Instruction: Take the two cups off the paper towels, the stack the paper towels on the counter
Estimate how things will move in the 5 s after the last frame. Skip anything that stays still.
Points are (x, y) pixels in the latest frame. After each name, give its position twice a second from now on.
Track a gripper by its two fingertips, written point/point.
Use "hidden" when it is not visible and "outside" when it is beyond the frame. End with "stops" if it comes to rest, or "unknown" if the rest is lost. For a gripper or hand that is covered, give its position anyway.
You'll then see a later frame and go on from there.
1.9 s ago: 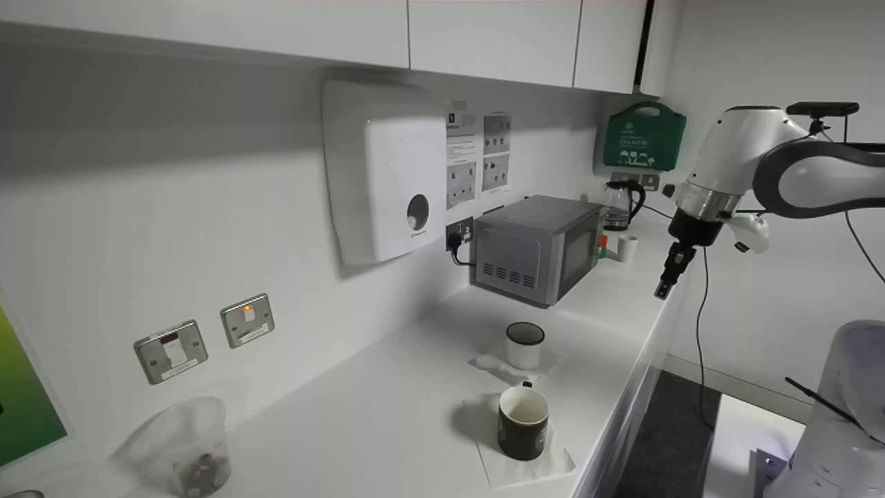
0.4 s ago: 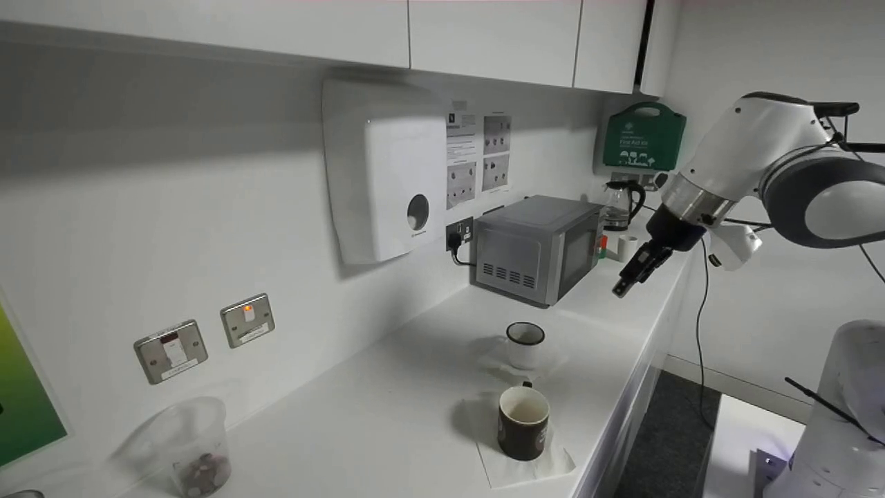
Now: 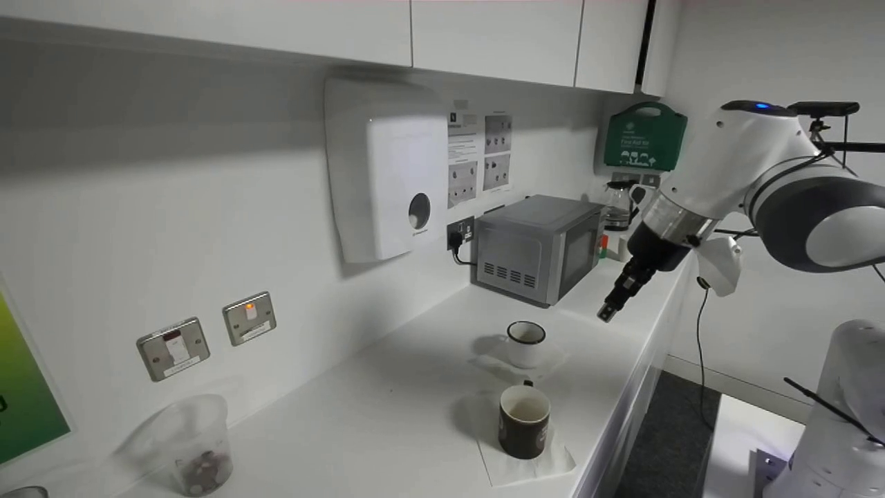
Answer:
gripper: (618, 295)/(600, 316) (619, 293)/(600, 312) (594, 299)/(576, 317) (567, 335)/(551, 357) (543, 349)/(532, 375) (537, 355)/(545, 386) (540, 354)/(556, 385) (539, 356)/(557, 387) (525, 358)/(541, 388) (505, 365)/(519, 394) (504, 375)/(525, 402)

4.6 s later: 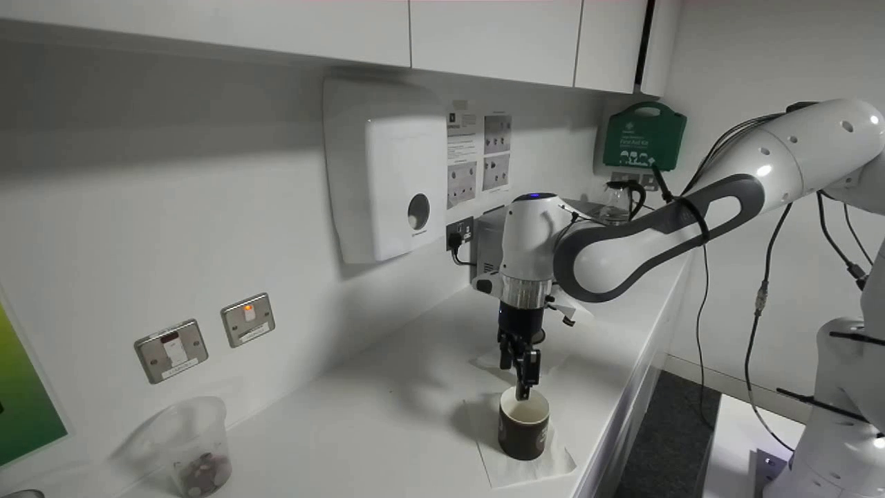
gripper: (504, 369)/(519, 397) (504, 376)/(527, 402) (505, 379)/(532, 404) (506, 385)/(532, 410) (506, 386)/(532, 411) (503, 388)/(529, 415) (494, 388)/(515, 417) (500, 402)/(512, 420) (506, 412)/(508, 415) (511, 415)/(513, 417) (504, 404)/(506, 406)

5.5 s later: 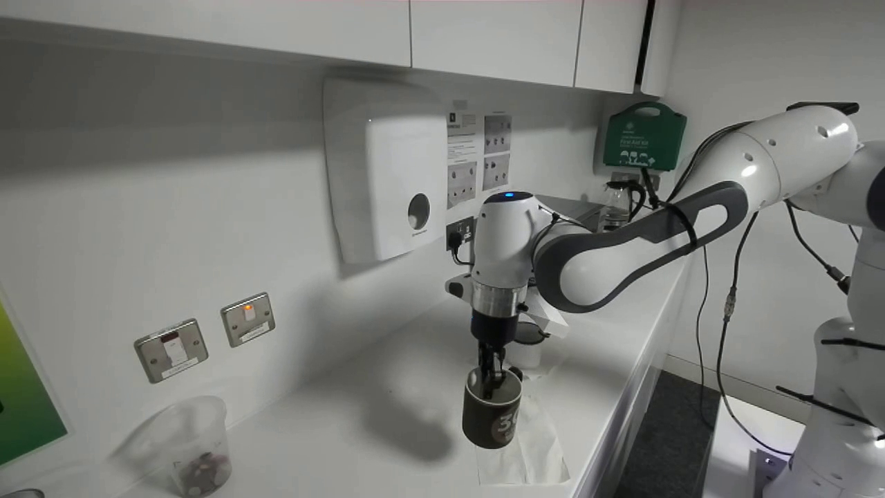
dark printed mug: (491, 407) (469, 417) (446, 426) (428, 436) (422, 446) stops
gripper: (484, 395)/(484, 398) (459, 399)/(459, 402) (444, 411)/(444, 415) (426, 418)/(426, 421) (422, 429)/(421, 432) (423, 433)/(423, 437) (422, 414)/(420, 437) (423, 389)/(418, 424) (439, 360)/(432, 387) (468, 356)/(455, 378) (489, 351)/(469, 371)

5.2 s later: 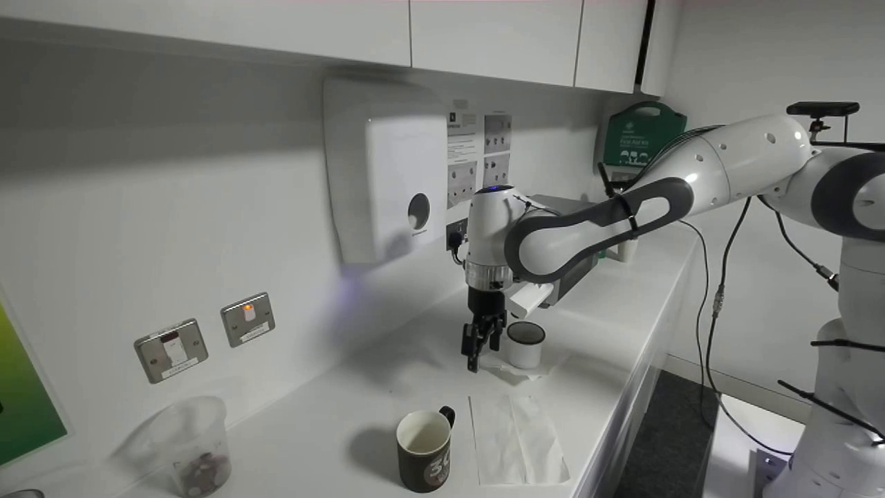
gripper: (493, 350)/(473, 370) (493, 355)/(465, 371) (490, 345)/(458, 356) (500, 335)/(466, 343) (511, 336)/(476, 343) (513, 332)/(480, 342) (518, 330)/(488, 343) (515, 329)/(487, 342) (512, 338)/(484, 350) (512, 350)/(488, 362) (505, 359)/(497, 363)

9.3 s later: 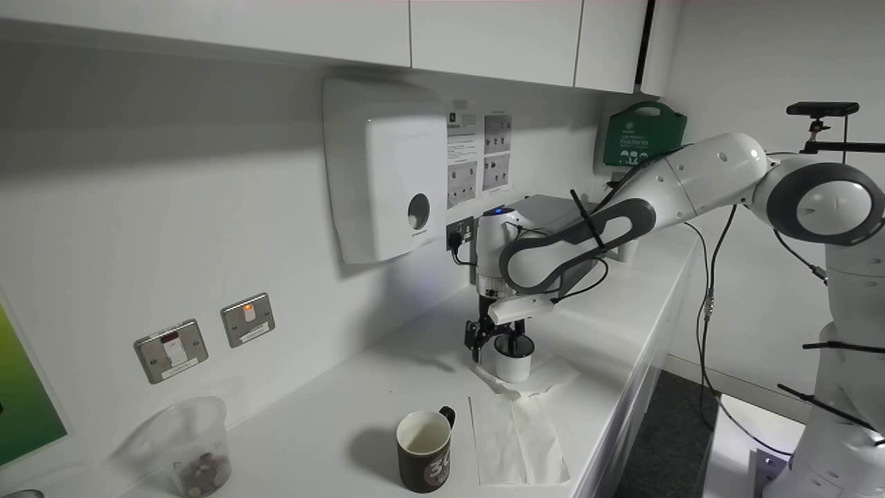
white mug with black rim: (513, 358) (512, 357) (511, 355) (510, 354) (505, 349) (500, 343) (481, 345) (463, 346) (449, 352) (439, 365) (431, 375)
gripper: (510, 353)/(478, 362) (503, 356)/(486, 360) (496, 359)/(494, 359) (495, 357)/(493, 358) (490, 345)/(488, 346) (483, 350)/(481, 351) (467, 354)/(466, 355) (450, 355)/(448, 357) (435, 362)/(434, 363) (425, 376)/(423, 377) (416, 387)/(414, 388)

